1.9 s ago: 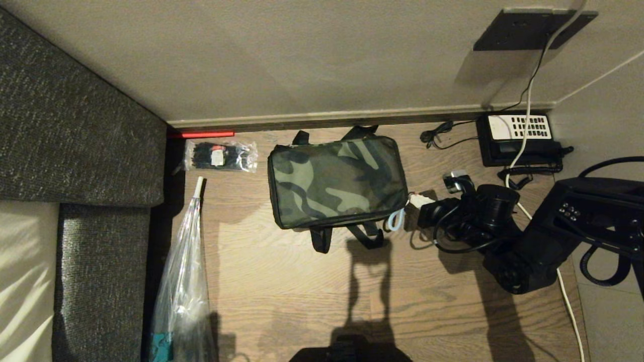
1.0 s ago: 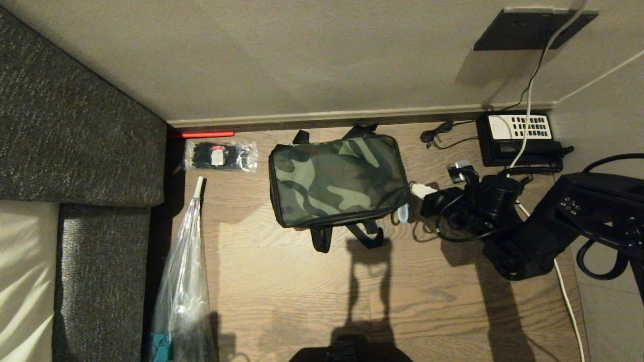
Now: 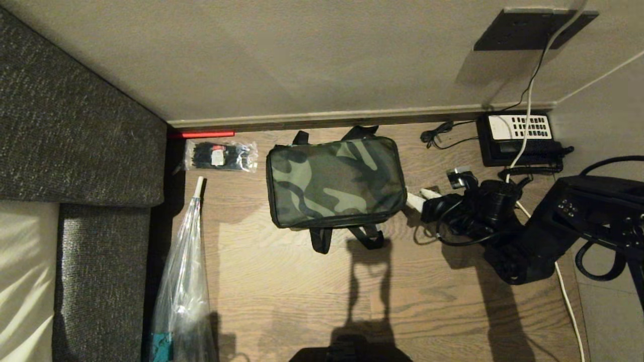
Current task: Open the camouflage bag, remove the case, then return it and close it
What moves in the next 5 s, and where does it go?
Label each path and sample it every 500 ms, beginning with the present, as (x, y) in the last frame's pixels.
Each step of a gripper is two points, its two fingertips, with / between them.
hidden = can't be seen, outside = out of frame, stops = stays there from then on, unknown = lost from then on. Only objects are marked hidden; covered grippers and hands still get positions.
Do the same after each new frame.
robot's right gripper: (404, 198)/(420, 194) (414, 207)/(438, 207) (415, 207)/(439, 214) (418, 184)/(439, 208) (407, 163)/(421, 196) (399, 162)/(407, 200) (395, 170)/(405, 206) (397, 182)/(400, 196) (401, 186)/(401, 187) (407, 166)/(407, 167) (407, 161)/(408, 162)

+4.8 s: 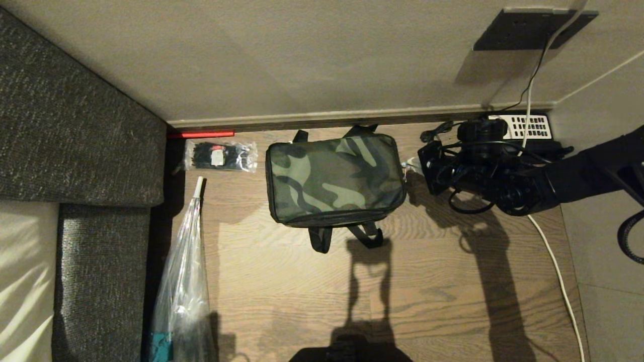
robot's right gripper: (408, 164)/(408, 165) (406, 149)/(406, 150) (403, 139)/(403, 140) (402, 125)/(402, 126) (397, 122)/(398, 123) (393, 127)/(401, 142) (397, 152)/(412, 172) (420, 201)/(420, 202) (438, 217)/(439, 217) (406, 208)/(422, 213) (384, 194)/(408, 206)

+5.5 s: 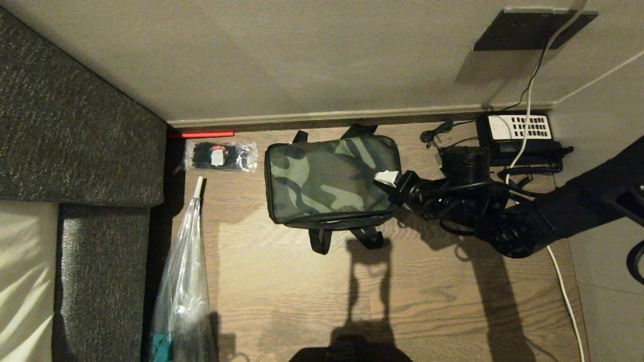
robot's right gripper: (374, 181)/(398, 202) (375, 176)/(388, 192) (383, 178)/(384, 179) (385, 158)/(386, 160) (385, 141)/(388, 144) (381, 110)/(395, 128) (385, 76)/(402, 102) (380, 110)/(402, 131) (374, 173)/(404, 185) (363, 201)/(394, 211) (355, 188)/(383, 204)

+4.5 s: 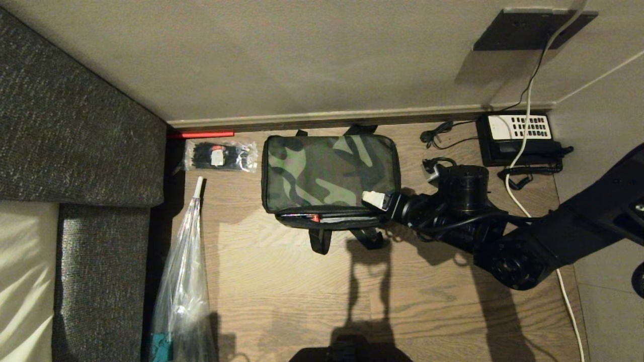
camouflage bag: (331, 183) (330, 181) (330, 181) (330, 181) (329, 180) (328, 177) (329, 171) (330, 162) (331, 153) stops
robot's right gripper: (361, 200)/(392, 210) (355, 187)/(383, 203) (354, 179)/(382, 197) (365, 177)/(382, 189) (373, 180)/(375, 181) (375, 146)/(376, 147) (382, 108)/(383, 109) (387, 88)/(389, 89) (385, 81)/(393, 85) (379, 72)/(401, 83) (373, 77)/(402, 87)

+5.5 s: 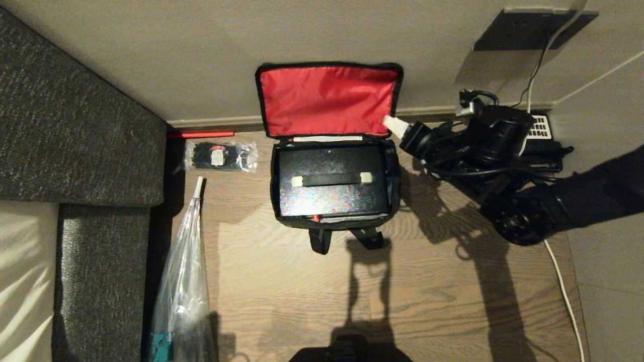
camouflage bag: (331, 151) (331, 151) (331, 151) (331, 151) (331, 151) (331, 151) (331, 151) (331, 151) (331, 153) (331, 163) (331, 173)
robot's right gripper: (381, 123)/(404, 135) (461, 183)/(462, 184) (590, 257)/(591, 257) outside outside outside stops

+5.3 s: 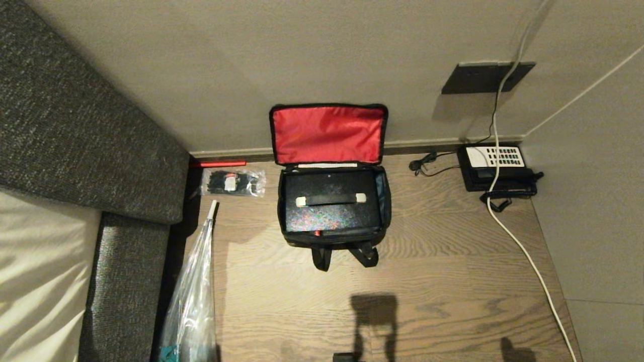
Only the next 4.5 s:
camouflage bag: (331, 179) (332, 192) (332, 201) stops

